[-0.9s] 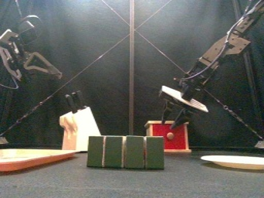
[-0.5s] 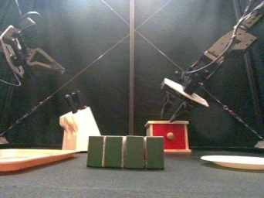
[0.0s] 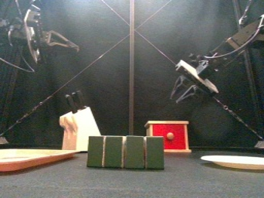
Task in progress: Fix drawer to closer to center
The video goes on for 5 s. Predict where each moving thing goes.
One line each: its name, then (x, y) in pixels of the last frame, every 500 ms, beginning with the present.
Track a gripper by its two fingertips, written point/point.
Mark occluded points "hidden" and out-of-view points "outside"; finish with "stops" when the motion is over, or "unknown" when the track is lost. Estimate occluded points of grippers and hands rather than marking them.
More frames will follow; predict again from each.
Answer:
wooden box with red drawer: (167, 136) (167, 136) (167, 136) (167, 136) (167, 136) (167, 136) (165, 136) (172, 135) (175, 135) stops
robot's left gripper: (74, 49)/(74, 47) (101, 63)/(105, 55) (132, 88)/(133, 87) (144, 93)/(144, 93) (142, 113)/(142, 113) (141, 121)/(142, 120) (142, 122)/(142, 122) (146, 118)/(146, 118) (150, 116)/(150, 116) (149, 114)/(150, 114) (151, 113)/(151, 113)
robot's right gripper: (172, 93)/(183, 101) (193, 104)/(198, 106) (197, 114)/(202, 116) (195, 116)/(200, 118) (190, 119)/(195, 121) (187, 120)/(191, 122) (183, 121)/(188, 123) (188, 118)/(193, 121) (193, 115)/(198, 117) stops

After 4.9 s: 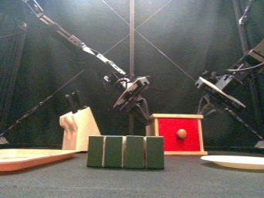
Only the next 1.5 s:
wooden box with red drawer: (176, 134) (176, 134) (184, 133) (190, 132)
robot's right gripper: (194, 113)/(199, 117) (197, 115)/(202, 119) (209, 116)/(213, 120) (218, 113)/(222, 119)

